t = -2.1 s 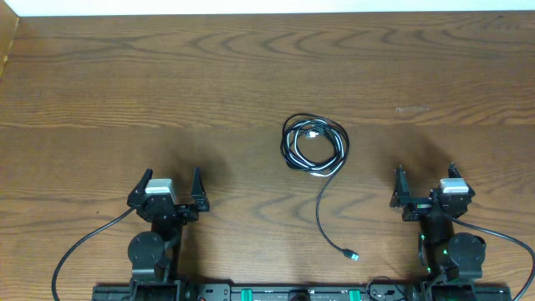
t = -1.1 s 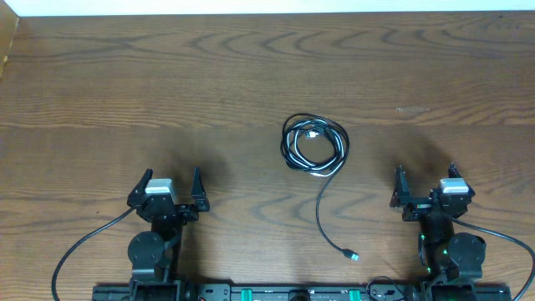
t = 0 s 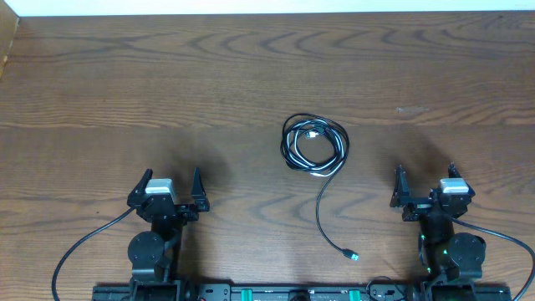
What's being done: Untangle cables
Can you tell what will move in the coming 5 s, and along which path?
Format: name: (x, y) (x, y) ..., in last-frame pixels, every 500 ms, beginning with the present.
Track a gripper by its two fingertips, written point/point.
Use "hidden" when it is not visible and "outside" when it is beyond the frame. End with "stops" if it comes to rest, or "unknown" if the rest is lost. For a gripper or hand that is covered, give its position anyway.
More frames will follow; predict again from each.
robot's left gripper: (151, 170)/(196, 169) (151, 170)/(196, 169) (155, 173)/(198, 171) (160, 171)/(203, 171) (164, 164)/(207, 167) (155, 159)/(202, 163) (166, 153)/(212, 158) (207, 160)/(247, 171) (224, 167)/(262, 181) (228, 160)/(266, 171) (231, 167)/(269, 173)

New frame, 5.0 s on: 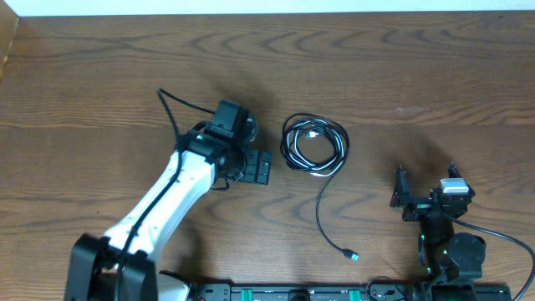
robot's left gripper: (230, 166)/(268, 172) (241, 168)/(280, 175) (251, 145)/(292, 151) (263, 153)/(302, 160) (268, 156)/(307, 160) (271, 156)/(309, 158) (271, 158)/(309, 159) (271, 162)/(307, 160) (273, 161)/(304, 160) (279, 161)/(298, 160) (282, 161)/(293, 160)

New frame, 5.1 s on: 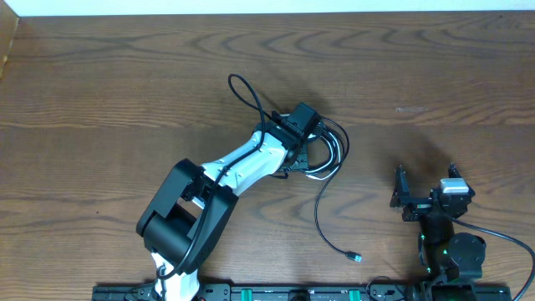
black cable: (318, 159) (320, 169) (320, 175) (311, 176) (299, 176) (293, 176) (290, 177) (284, 179) (278, 178) (272, 177) (271, 175)
white cable: (313, 150) (315, 158) (315, 164) (300, 164) (281, 163) (269, 163) (267, 164) (263, 166) (260, 166) stops
robot's left gripper: (283, 161)/(292, 160) (286, 160)/(288, 160) (285, 162)/(286, 162) (284, 136)/(286, 136) (277, 135)/(279, 135) (276, 137)/(278, 137) (273, 142)/(274, 142) (256, 147)/(287, 153) (231, 154)/(266, 156) (215, 180)/(250, 172) (220, 186)/(252, 172)

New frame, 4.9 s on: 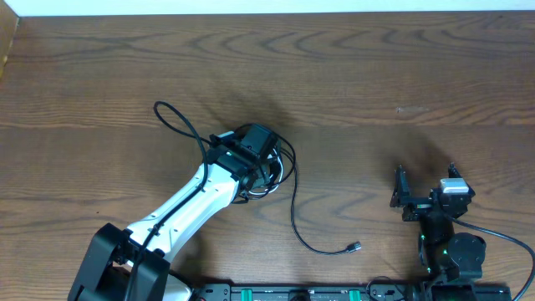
black cable: (271, 175) (271, 175) (271, 175) (271, 175) (271, 179) (278, 184) (292, 179) (306, 175) (311, 174) (321, 150) (326, 137)
white cable: (256, 165) (256, 165) (256, 165) (256, 165) (256, 170) (262, 174) (279, 168) (295, 161) (303, 161) (311, 135) (315, 122)
robot's left gripper: (220, 185)/(252, 173) (222, 191)/(252, 176) (222, 194)/(251, 176) (222, 196)/(250, 179) (233, 189)/(241, 184) (237, 186)/(238, 185) (263, 167)/(265, 167) (265, 158)/(267, 158) (272, 155)/(274, 156) (281, 130)/(283, 131) (286, 117)/(288, 118)
robot's right gripper: (400, 168)/(447, 167) (400, 168)/(447, 167) (400, 168)/(447, 167) (400, 168)/(447, 167) (400, 168)/(447, 167) (400, 168)/(447, 167) (400, 168)/(447, 167) (400, 168)/(447, 167) (402, 165)/(450, 164) (385, 178)/(430, 169) (367, 193)/(404, 172)

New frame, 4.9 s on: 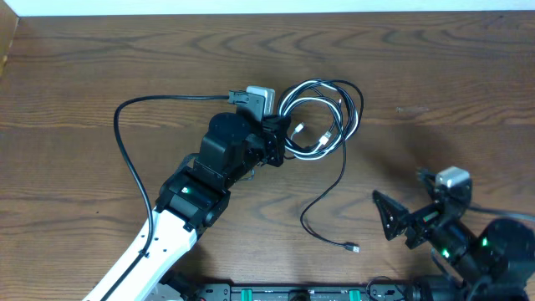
black cable: (326, 135) (324, 143) (315, 167) (323, 193) (328, 206) (331, 210) (332, 208) (335, 209) (337, 202) (339, 195) (340, 187)
white cable: (316, 120) (313, 130) (303, 154) (311, 182) (320, 194) (323, 197) (324, 197) (327, 198) (326, 193) (326, 189) (325, 184)
robot's left gripper: (286, 117)/(288, 117) (283, 120)/(285, 122) (278, 139)/(279, 141) (296, 160)/(297, 163) (304, 169)/(305, 172) (307, 172)/(308, 174) (310, 171)/(310, 174) (313, 174)/(313, 177) (314, 171)/(315, 174) stops
robot's right gripper: (374, 191)/(414, 174) (353, 203)/(379, 175) (365, 179)/(399, 158) (380, 163)/(421, 152) (358, 162)/(392, 137) (346, 170)/(367, 136) (345, 175)/(364, 138) (343, 170)/(361, 137) (342, 169)/(359, 137) (336, 167)/(357, 142) (366, 150)/(406, 146)

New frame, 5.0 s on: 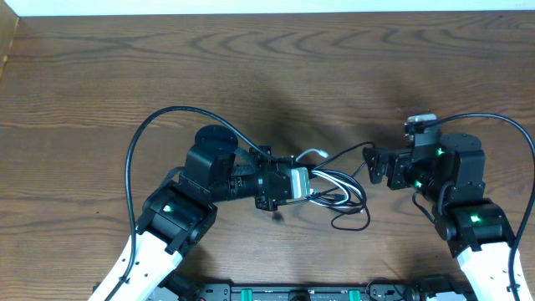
black cable: (340, 187) (347, 183) (351, 173) (352, 165) (349, 160) (321, 144) (322, 144) (341, 146) (353, 147) (360, 150) (360, 150)
white cable: (325, 184) (323, 180) (317, 171) (312, 163) (308, 161) (296, 139) (304, 135) (324, 140) (336, 144) (346, 150) (346, 149)
robot's left gripper: (315, 170)/(316, 172) (315, 168)/(315, 170) (302, 150)/(303, 152) (295, 142)/(295, 144) (294, 142)/(296, 144) (272, 125)/(273, 126) (286, 122)/(288, 123) (304, 127)/(306, 128) (320, 128)/(321, 130) (331, 133)/(331, 134) (331, 132)/(332, 134)
robot's right gripper: (366, 150)/(406, 146) (402, 152)/(446, 162) (437, 158)/(481, 179) (439, 158)/(482, 179) (385, 156)/(420, 151) (370, 163)/(394, 143) (368, 165)/(389, 141) (371, 156)/(393, 127) (363, 155)/(384, 123) (357, 154)/(376, 124) (358, 153)/(376, 124)

